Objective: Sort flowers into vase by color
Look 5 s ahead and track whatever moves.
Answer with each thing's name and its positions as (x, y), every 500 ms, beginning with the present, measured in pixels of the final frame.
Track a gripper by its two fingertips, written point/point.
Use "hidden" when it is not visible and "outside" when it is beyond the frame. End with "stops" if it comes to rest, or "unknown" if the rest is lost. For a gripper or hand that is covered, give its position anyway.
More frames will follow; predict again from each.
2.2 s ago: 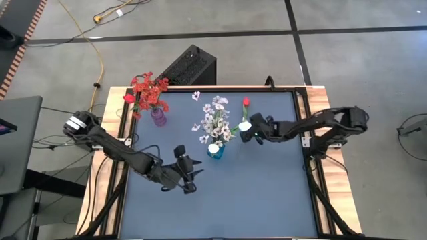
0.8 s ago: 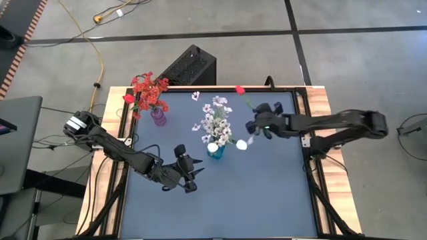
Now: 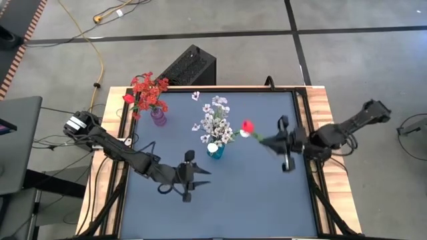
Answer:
red tulip: (256, 136) (244, 177) (227, 177) (209, 175) (204, 173) (193, 173) (184, 151) (178, 122) (176, 110) (177, 108) (176, 106)
robot's left gripper: (210, 174)/(210, 181) (214, 181)/(213, 189) (215, 178)/(214, 186) (216, 176)/(214, 184) (215, 177)/(215, 177) (210, 174)/(210, 174) (182, 143)/(182, 143) (172, 118)/(172, 118) (172, 112)/(172, 112) (168, 106)/(168, 106) (167, 102)/(167, 102)
robot's right gripper: (259, 139)/(259, 138) (242, 181)/(242, 180) (220, 177)/(220, 177) (208, 172)/(208, 172) (207, 172)/(207, 170) (209, 176)/(208, 166) (222, 183)/(219, 170) (219, 181)/(217, 170) stops

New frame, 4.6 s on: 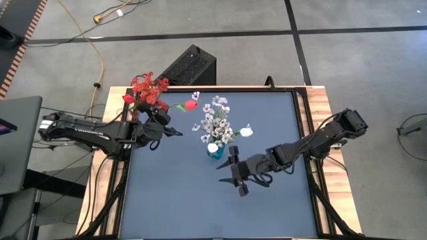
red tulip: (177, 107) (176, 105) (175, 103) (174, 103) (173, 103) (171, 101) (171, 100) (169, 97) (164, 93) stops
robot's left gripper: (168, 105)/(168, 105) (167, 102)/(167, 102) (167, 101)/(167, 101) (167, 101)/(167, 101) (165, 103)/(165, 103) (165, 102)/(165, 102) (167, 101)/(167, 101) (166, 101)/(166, 101) (163, 99)/(163, 99) (158, 99)/(158, 99) (158, 100)/(158, 100)

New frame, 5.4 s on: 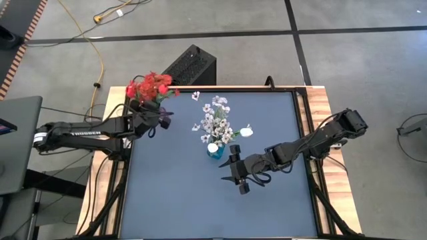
robot's left gripper: (159, 104)/(159, 104) (160, 106)/(160, 106) (161, 108)/(161, 108) (160, 106)/(164, 109) (158, 106)/(161, 109) (166, 125)/(167, 129) (178, 136)/(177, 141) (175, 155)/(174, 160) (178, 161)/(177, 166) (178, 145)/(178, 150) (170, 137)/(170, 142)
robot's right gripper: (222, 178)/(220, 167) (222, 178)/(220, 167) (222, 178)/(220, 167) (223, 177)/(220, 166) (224, 176)/(222, 165) (228, 175)/(225, 163) (236, 176)/(233, 164) (247, 175)/(243, 163) (246, 167)/(244, 158) (252, 148)/(252, 148) (261, 141)/(261, 140)

